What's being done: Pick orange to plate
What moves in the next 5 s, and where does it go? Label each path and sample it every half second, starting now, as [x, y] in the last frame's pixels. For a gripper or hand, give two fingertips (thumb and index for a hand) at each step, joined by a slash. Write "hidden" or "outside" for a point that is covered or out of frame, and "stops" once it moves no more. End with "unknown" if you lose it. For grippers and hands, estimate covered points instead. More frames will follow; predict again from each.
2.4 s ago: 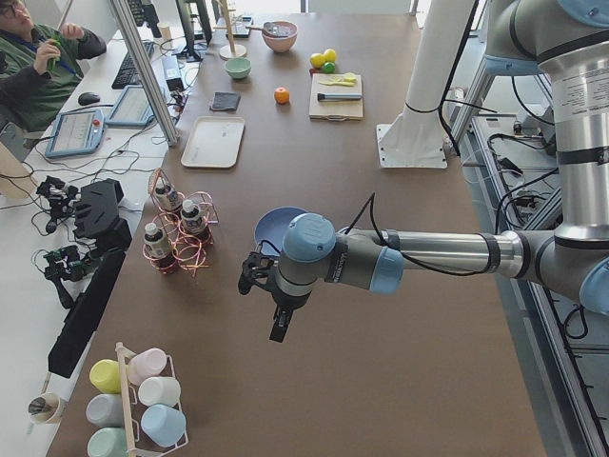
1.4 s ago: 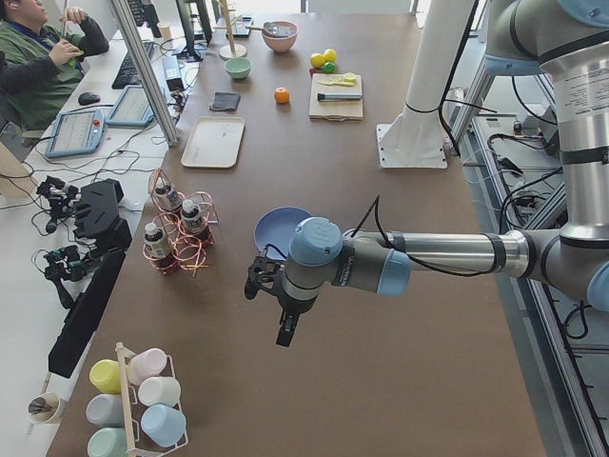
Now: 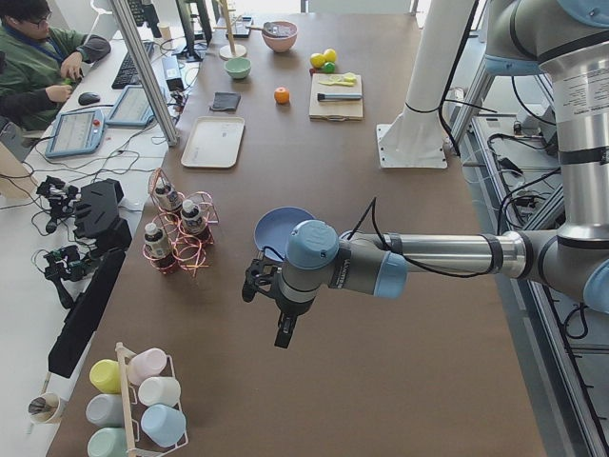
human hand on the left: [69, 87]/[72, 91] [74, 73]/[78, 79] [79, 59]/[84, 67] [83, 50]/[89, 58] stops
human hand on the right: [65, 70]/[64, 76] [69, 70]/[69, 77] [72, 71]/[74, 78] [75, 71]/[78, 79] stops
robot's left gripper: [281, 341]/[290, 306] [281, 341]/[290, 306] [280, 340]/[289, 305] [274, 341]/[284, 306] [262, 339]/[267, 303] [259, 343]/[266, 307] [255, 319]/[264, 286] [254, 287]/[262, 257] [256, 287]/[262, 258] [260, 269]/[265, 243] [266, 264]/[271, 240]
robot's right gripper: [305, 0]/outside [305, 0]/outside [304, 0]/outside [304, 0]/outside [304, 0]/outside [304, 1]/outside [294, 8]/[295, 1] [285, 21]/[286, 15] [283, 46]/[286, 40] [285, 61]/[288, 54] [283, 65]/[288, 58]

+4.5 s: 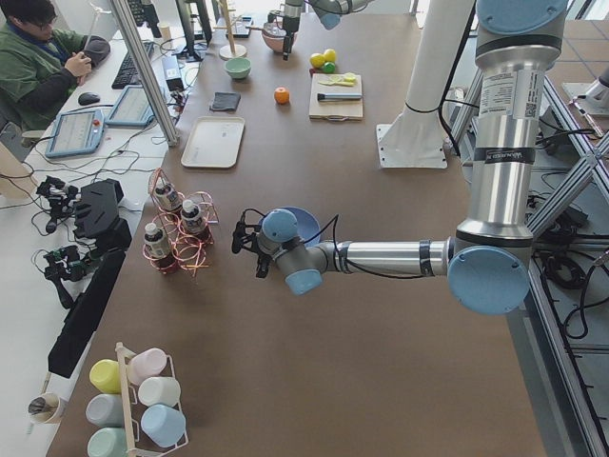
blue plate: [287, 233] [287, 233] [287, 233] [284, 227] [282, 221] [279, 195] [277, 168] [276, 153] [281, 147] [286, 141] [294, 137]
robot's left gripper: [260, 270]/[265, 244] [266, 264]/[271, 240] [269, 265]/[273, 247] [270, 264]/[272, 252] [272, 251]/[272, 250] [272, 226]/[272, 225] [270, 198]/[270, 196] [271, 181]/[271, 179] [275, 173]/[275, 172] [287, 165]/[287, 164] [295, 157]/[295, 156]
robot's right gripper: [285, 61]/[288, 54] [284, 65]/[288, 58] [284, 66]/[288, 60] [285, 68]/[289, 61] [284, 68]/[289, 61] [284, 68]/[289, 61] [281, 71]/[286, 64] [277, 89]/[281, 80] [277, 98]/[278, 87] [280, 101]/[281, 89] [281, 102]/[282, 92]

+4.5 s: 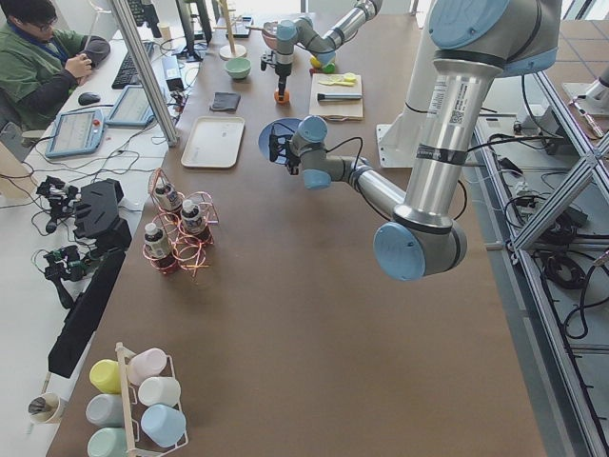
blue plate: [285, 141] [293, 137] [301, 133] [306, 133] [308, 136] [311, 139] stops
orange: [282, 95] [280, 94] [279, 92] [280, 92] [283, 94] [286, 96] hidden hidden hidden hidden [319, 135]
robot's left gripper: [287, 166]/[287, 165] [295, 157]/[295, 156] [303, 153]/[303, 152] [310, 156]/[310, 155] [313, 160]/[312, 159] [308, 165]/[307, 146] [296, 163]/[299, 145] [281, 163]/[286, 145] [277, 176]/[283, 156] [273, 191]/[281, 171] [269, 224]/[279, 204]
robot's right gripper: [280, 100]/[281, 89] [281, 102]/[282, 91] [280, 101]/[281, 92] [278, 95]/[279, 86] [277, 94]/[278, 86] [283, 101]/[285, 92] [302, 117]/[302, 109] [315, 129]/[315, 120] [314, 136]/[315, 124] [310, 135]/[312, 124] [300, 109]/[303, 98]

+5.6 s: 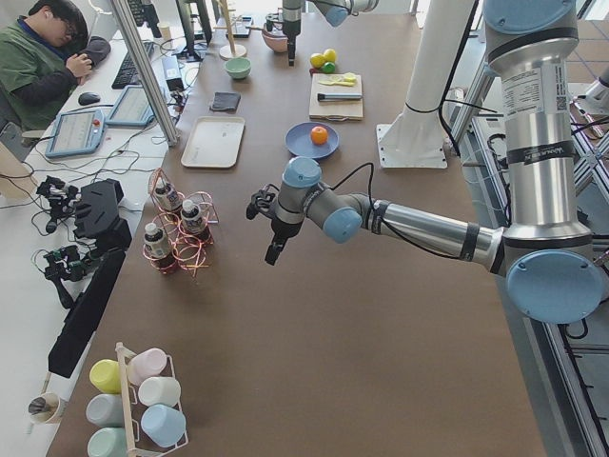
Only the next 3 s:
robot's left gripper: [270, 263]/[283, 241] [274, 290]/[287, 264] [277, 309]/[291, 280] [280, 330]/[291, 297] stops
robot's right gripper: [291, 66]/[291, 55] [293, 29]/[290, 19] [302, 9]/[298, 0] [311, 8]/outside stops

